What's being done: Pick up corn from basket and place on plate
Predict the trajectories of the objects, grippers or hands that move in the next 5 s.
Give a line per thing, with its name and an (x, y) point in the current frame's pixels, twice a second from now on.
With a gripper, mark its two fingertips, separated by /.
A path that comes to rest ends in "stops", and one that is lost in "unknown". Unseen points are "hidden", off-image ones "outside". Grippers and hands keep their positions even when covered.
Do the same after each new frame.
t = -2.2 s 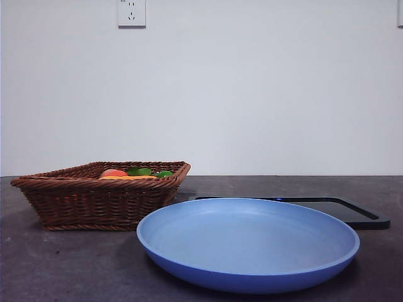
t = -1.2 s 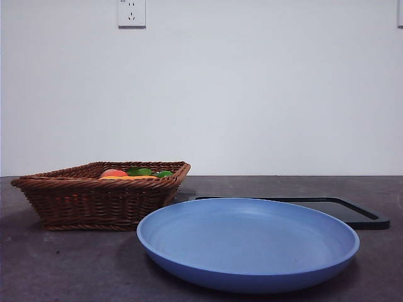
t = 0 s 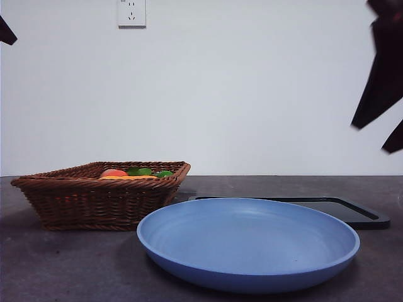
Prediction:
blue plate: (248, 245) (248, 245) (255, 248) (265, 210) (319, 126) (329, 118) (329, 118) (327, 119) (319, 132) (288, 159) (281, 165)
orange-yellow corn cob: (128, 189) (128, 189) (128, 189) (128, 189) (128, 189) (128, 189) (128, 189) (130, 177) (141, 130) (211, 108) (251, 132)
left gripper: (15, 42)/(0, 78) (15, 42)/(0, 78) (15, 42)/(0, 78) (51, 50)/(14, 85) (124, 111)/(89, 124) (143, 178)/(111, 181) (140, 195)/(113, 193) (141, 181)/(117, 179) (153, 131)/(124, 131) (226, 104)/(189, 112) (255, 128)/(209, 136)
right gripper: (355, 127)/(385, 152) (314, 209)/(347, 226) (324, 233)/(335, 238) (331, 189)/(340, 194) (395, 112)/(402, 118) (401, 105)/(402, 111) (401, 105)/(402, 111) (400, 107)/(402, 113) (391, 121)/(398, 127) (355, 159)/(362, 164) (346, 165)/(353, 171)

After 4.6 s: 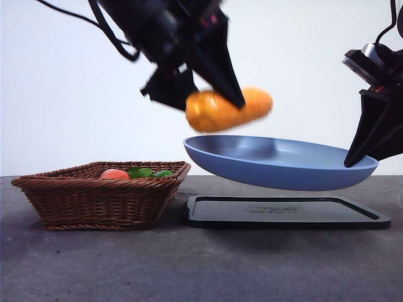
blue plate: (281, 163) (281, 165) (282, 165) (275, 178) (270, 196) (270, 199) stops
orange-yellow corn cob: (229, 110) (257, 139) (281, 154) (279, 171) (273, 189) (272, 193) stops
left gripper: (243, 106)/(205, 115) (258, 134)/(211, 143) (255, 95)/(216, 115) (237, 55)/(206, 82) (229, 49)/(199, 77) (229, 49)/(199, 77) (228, 50)/(198, 78) (214, 61)/(201, 73) (220, 54)/(216, 57) (235, 39)/(231, 42) outside
right gripper: (346, 165)/(353, 171) (346, 165)/(353, 171) (346, 164)/(352, 170) (332, 178)/(337, 182) (322, 195)/(328, 198) (331, 151)/(346, 158) (338, 73)/(357, 85) (336, 82)/(348, 90) (334, 106)/(341, 110) stops

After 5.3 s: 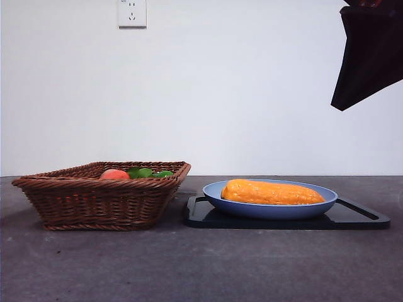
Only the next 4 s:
right gripper: (334, 106)/(341, 110) (334, 106)/(341, 110) (334, 106)/(341, 110) (334, 106)/(341, 110) (332, 85)/(340, 89) (398, 25)/(402, 28) outside outside outside

